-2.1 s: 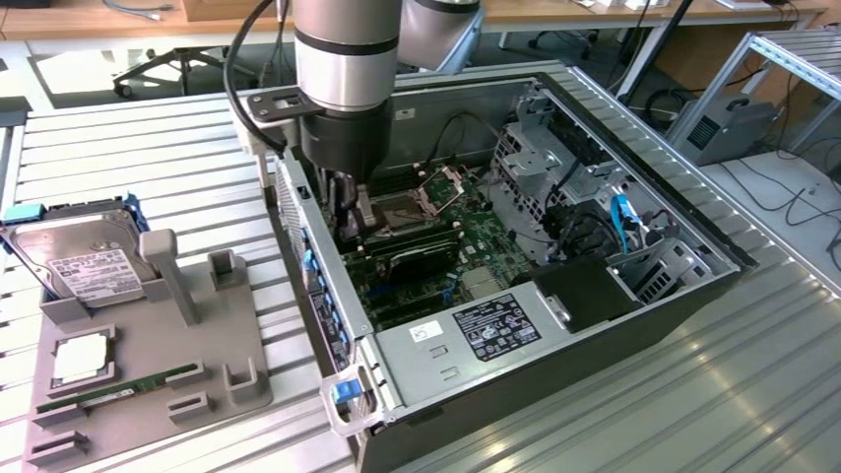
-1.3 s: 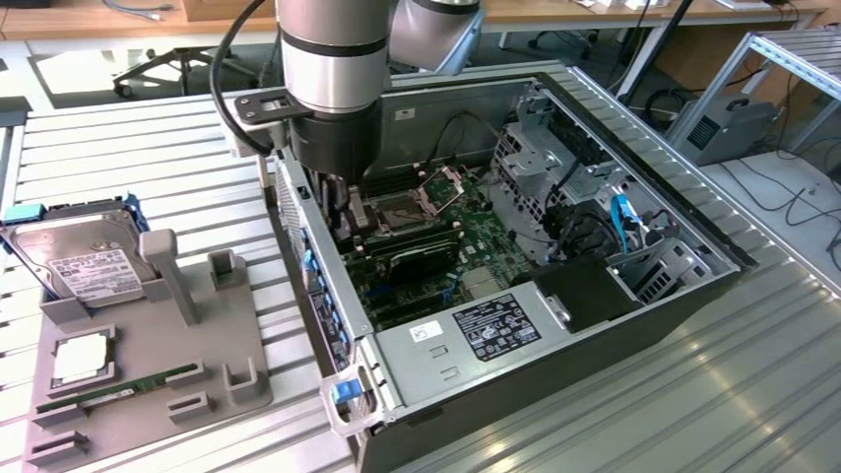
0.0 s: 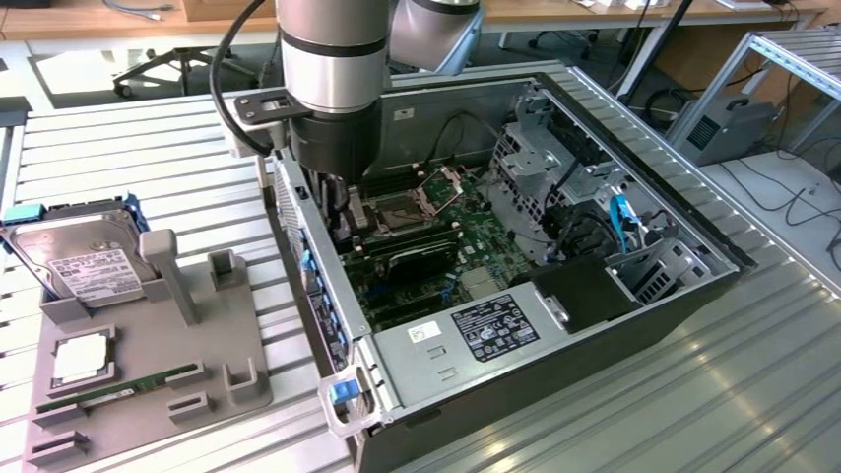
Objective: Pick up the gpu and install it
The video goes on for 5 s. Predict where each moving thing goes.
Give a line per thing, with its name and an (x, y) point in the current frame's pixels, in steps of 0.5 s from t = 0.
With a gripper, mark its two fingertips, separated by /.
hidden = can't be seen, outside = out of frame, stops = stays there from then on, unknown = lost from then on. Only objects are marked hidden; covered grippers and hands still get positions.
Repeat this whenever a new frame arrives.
small graphics card: (344, 217) (351, 217) (358, 218) (365, 220) (368, 224) (369, 227) stops
gripper: (338, 249)/(338, 249) (343, 248)/(343, 248) (348, 248)/(349, 249) (354, 250)/(354, 250) (356, 252)/(356, 252) (358, 255)/(358, 256) (360, 259)/(360, 259) stops

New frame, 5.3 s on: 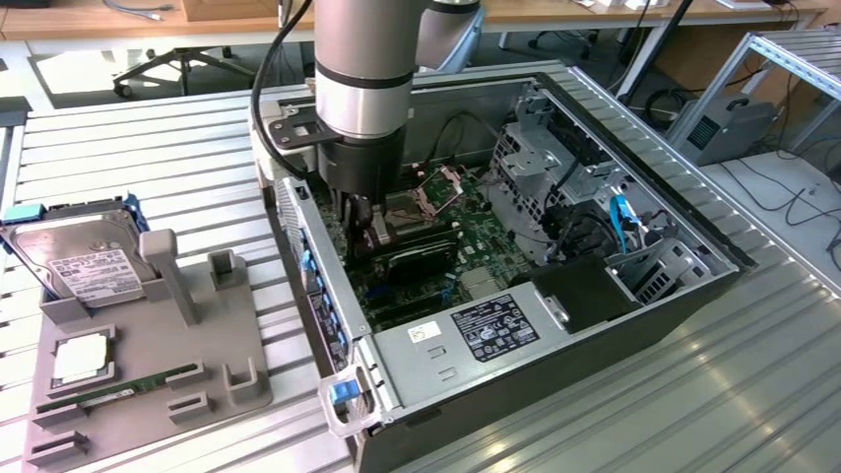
small graphics card: (367, 234) (368, 234) (368, 233) (370, 231) (375, 226) (387, 222) (399, 220) (409, 218) (423, 216) (435, 214) (445, 213)
gripper: (354, 263)/(355, 263) (355, 263)/(355, 263) (356, 262)/(356, 262) (357, 257)/(357, 257) (360, 253)/(360, 253) (371, 250)/(372, 250) (382, 247)/(382, 248) (388, 245)/(389, 246) (395, 243)/(396, 244) (410, 239)/(410, 240) (420, 237)/(420, 237)

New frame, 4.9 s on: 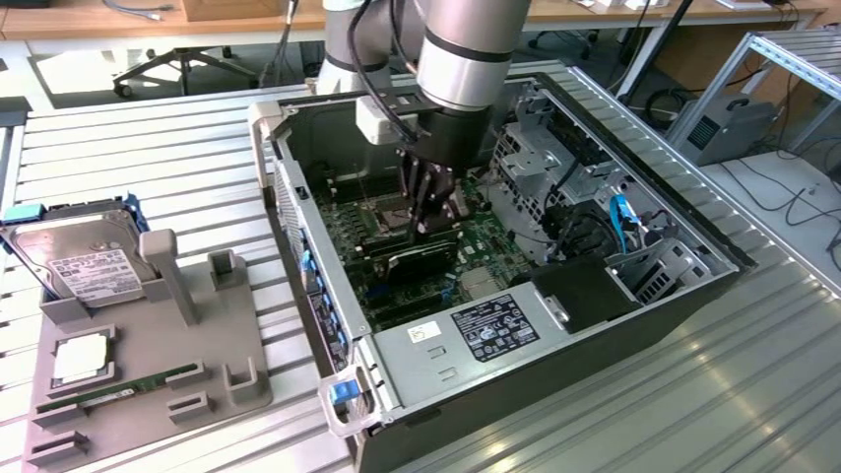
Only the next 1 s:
small graphics card: (443, 213) (454, 212) (461, 212)
gripper: (418, 237)/(419, 238) (428, 235)/(428, 235) (437, 232)/(437, 233)

